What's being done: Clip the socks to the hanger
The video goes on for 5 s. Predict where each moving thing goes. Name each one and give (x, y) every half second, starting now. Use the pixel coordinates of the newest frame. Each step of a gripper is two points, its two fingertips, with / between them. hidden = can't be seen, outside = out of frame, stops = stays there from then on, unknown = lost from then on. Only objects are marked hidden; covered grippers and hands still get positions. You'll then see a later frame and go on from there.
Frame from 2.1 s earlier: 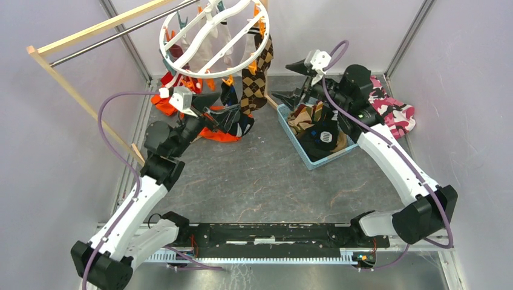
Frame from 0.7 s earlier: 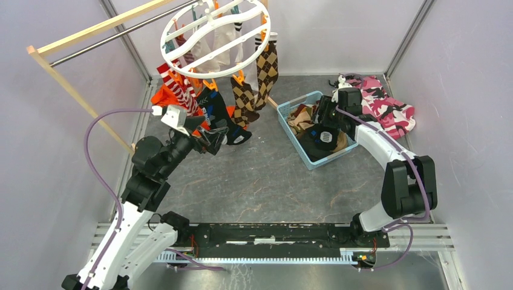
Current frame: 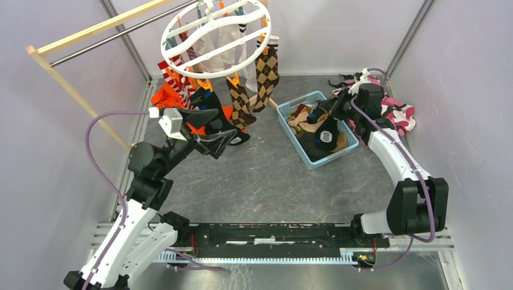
black sock with blue and white markings: (323, 131) (323, 119) (300, 129) (294, 138) (288, 140) (286, 141) (286, 141) (283, 152) (280, 167) (278, 178) (278, 178)
robot's left gripper: (220, 110)/(236, 128) (253, 123)/(263, 146) (270, 133)/(282, 158) (265, 130)/(278, 146) (264, 136)/(276, 153) (270, 140)/(277, 152) (275, 141)/(278, 144) (269, 142)/(269, 142) (265, 159)/(265, 159) (267, 167)/(267, 167) (268, 167)/(268, 167)
robot's right gripper: (321, 106)/(321, 106) (318, 92)/(318, 92) (306, 108)/(306, 108) (294, 123)/(294, 123) (287, 126)/(287, 126) (287, 127)/(287, 127) (286, 128)/(286, 128) (283, 135)/(288, 129) (293, 169)/(288, 140) (279, 175)/(273, 157) (275, 169)/(272, 161)

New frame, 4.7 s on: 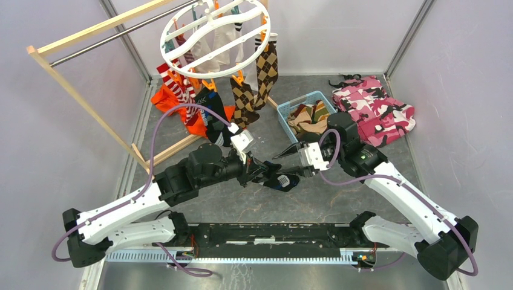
black sock with blue and white markings: (278, 178) (278, 178) (278, 178) (283, 178) (282, 177) (282, 175) (281, 174) (275, 171) (243, 160) (236, 155) (245, 148)
robot's left gripper: (268, 167)/(268, 167) (268, 167)/(268, 167) (262, 165)/(262, 165) (250, 161)/(257, 170) (216, 150)/(236, 162) (197, 142)/(219, 144) (204, 136)/(219, 138) (222, 136)/(224, 137) (235, 138)/(236, 139) (239, 134)/(241, 136) (226, 131)/(235, 136)
robot's right gripper: (276, 172)/(272, 159) (274, 168)/(273, 163) (274, 165)/(274, 165) (274, 167)/(274, 167) (273, 165)/(273, 165) (272, 163)/(272, 163) (270, 159)/(270, 159) (268, 155)/(268, 155) (246, 138)/(246, 138) (236, 118)/(236, 118) (246, 102)/(246, 102)

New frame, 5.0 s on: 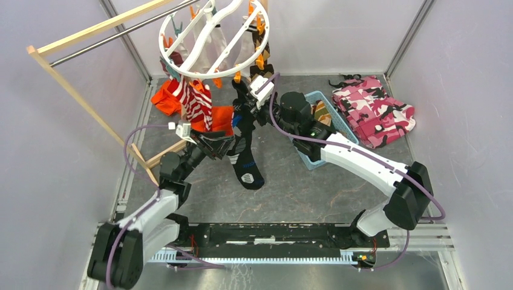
black sock with blue and white markings: (245, 147) (250, 135) stops
robot's left gripper: (226, 131)/(234, 136) (210, 122)/(224, 126) (211, 96)/(223, 96) (211, 91)/(223, 88) (212, 86)/(224, 84) (212, 79)/(224, 78) (213, 76)/(224, 75) (214, 75)/(223, 74) (213, 71)/(223, 71) (212, 76)/(223, 75) (207, 88)/(220, 86)

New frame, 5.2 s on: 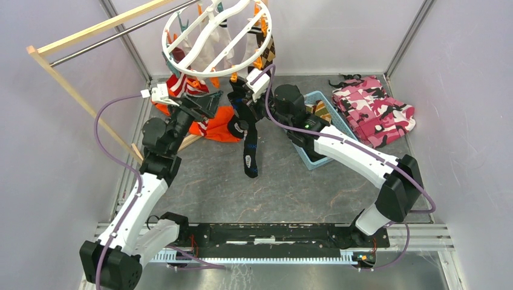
robot's left gripper: (206, 92)/(220, 90) (206, 92)/(218, 87) (212, 87)/(220, 82) (212, 84)/(223, 82) (212, 77)/(222, 76) (211, 74)/(220, 73) (211, 73)/(220, 73) (207, 74)/(217, 73) (206, 70)/(217, 70) (209, 71)/(217, 71) (211, 70)/(216, 70)

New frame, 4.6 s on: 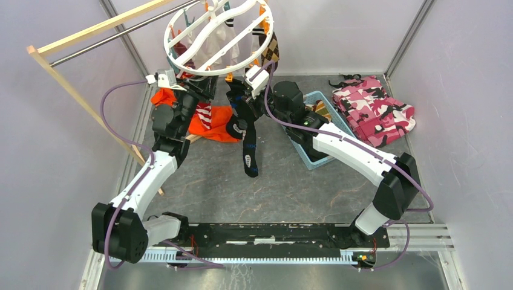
black sock with blue and white markings: (248, 132) (248, 132) (248, 132) (248, 132) (248, 132) (248, 131) (247, 130) (242, 122) (236, 116) stops
robot's left gripper: (209, 71)/(216, 71) (211, 69)/(216, 70) (207, 67)/(217, 69) (206, 67)/(217, 69) (207, 64)/(219, 68) (210, 65)/(215, 66) (210, 62)/(215, 63) (209, 60)/(213, 60) stops
robot's right gripper: (244, 95)/(244, 95) (244, 95)/(244, 95) (245, 95)/(245, 95) (245, 95)/(245, 95) (246, 94)/(246, 94) (246, 93)/(246, 93) (244, 93)/(244, 93) (237, 94)/(237, 94) (230, 86)/(230, 86) stops

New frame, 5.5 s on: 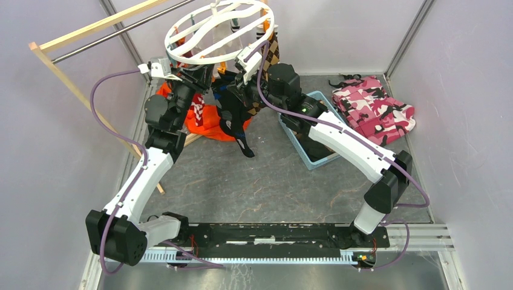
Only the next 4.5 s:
robot's left gripper: (208, 60)/(212, 60) (208, 60)/(212, 60) (208, 60)/(212, 60) (208, 60)/(212, 60) (208, 60)/(212, 60) (209, 60)/(213, 60) (209, 60)/(213, 60) (206, 63)/(218, 63) (197, 75)/(214, 74) (197, 110)/(216, 113)
robot's right gripper: (229, 85)/(229, 85) (230, 84)/(230, 84) (231, 82)/(231, 82) (233, 85)/(233, 85) (232, 85)/(232, 85) (228, 83)/(228, 83) (226, 77)/(226, 77) (226, 80)/(226, 80) (227, 99)/(236, 82) (275, 124)/(281, 98)

